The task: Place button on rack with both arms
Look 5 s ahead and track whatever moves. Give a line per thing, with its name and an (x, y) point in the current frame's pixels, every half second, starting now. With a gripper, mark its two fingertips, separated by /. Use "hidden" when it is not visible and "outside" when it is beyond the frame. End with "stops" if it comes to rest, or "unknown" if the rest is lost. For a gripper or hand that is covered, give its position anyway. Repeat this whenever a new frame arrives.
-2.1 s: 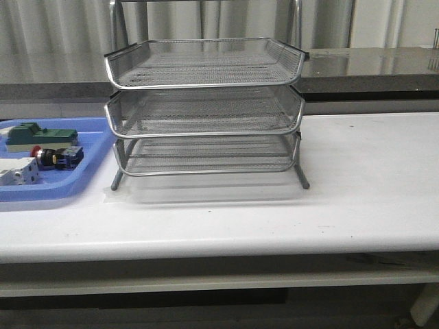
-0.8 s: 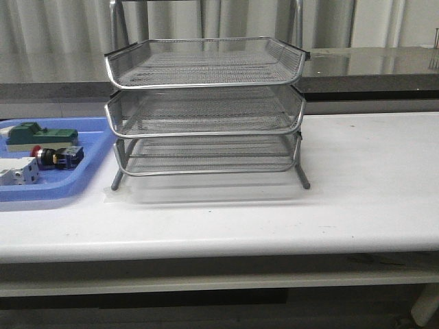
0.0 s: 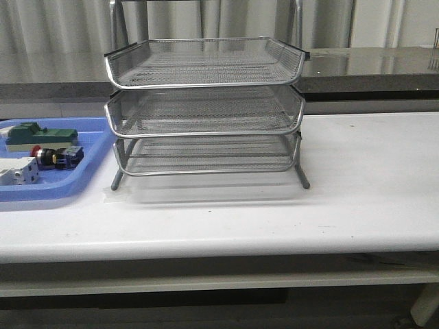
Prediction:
silver wire mesh tray: (205, 111) (205, 111) (205, 111) (205, 111) (205, 111) (204, 111) (203, 111) (203, 122) (204, 135) stops
robot's right gripper: outside outside (428, 76)/outside (324, 79)/(349, 110) (286, 110)/(307, 136) (278, 114)/(290, 131) (281, 130)/(286, 137) (295, 158)/(301, 165) (317, 179)/(324, 188) (314, 154)/(346, 188) (361, 142)/(404, 171)

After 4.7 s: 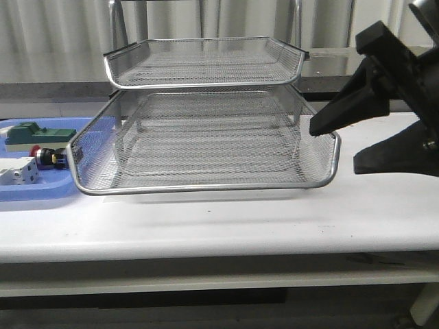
robot's right gripper: (322, 129)/(356, 163) (411, 148)/outside outside outside outside stops

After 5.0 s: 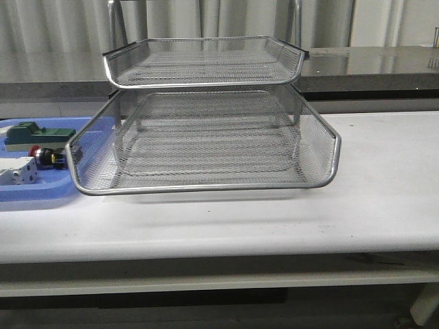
red-capped push button: (56, 157) (56, 157) (56, 157) (56, 157) (56, 157) (56, 157) (55, 150) (48, 117) (35, 69) (12, 0) (33, 1)
robot's left gripper: outside outside/(7, 64) (20, 98)/(40, 117) (41, 132)/(58, 153) (49, 139)/(65, 160) (52, 149)/(67, 170) (59, 154)/(68, 165) (57, 140)/(65, 148) (33, 63)/(45, 69) outside outside

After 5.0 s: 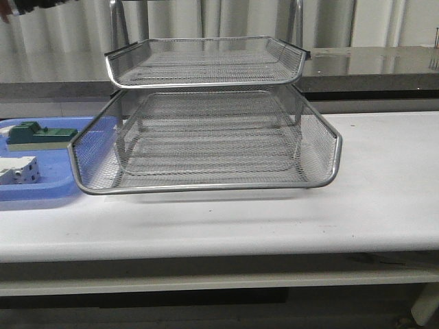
red-capped push button: (33, 1) (156, 43) (188, 109) (197, 144) (198, 149) stops
robot's left gripper: outside (177, 36)/(192, 42) (210, 112)/(224, 121) (208, 113)/(231, 127) (204, 67)/(230, 77) outside outside outside outside outside outside

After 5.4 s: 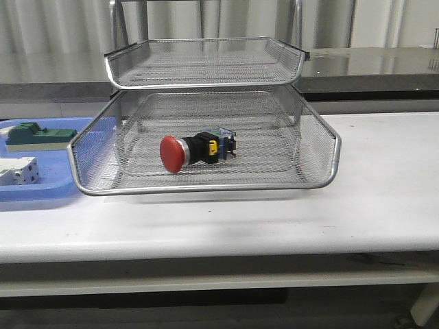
silver wire mesh tray: (204, 138) (204, 138) (204, 138) (204, 138) (204, 138) (204, 130) (205, 118) (205, 110) stops
red-capped push button: (198, 149) (198, 149) (198, 149) (198, 149) (198, 149) (199, 138) (201, 121) (202, 111) stops
robot's right gripper: outside outside outside (307, 236)/(307, 236) (241, 251)/(241, 251) (238, 225)/(238, 225) (235, 173)/(235, 173) (248, 157)/(248, 157) (260, 134)/(260, 134) (352, 65)/(352, 65) outside

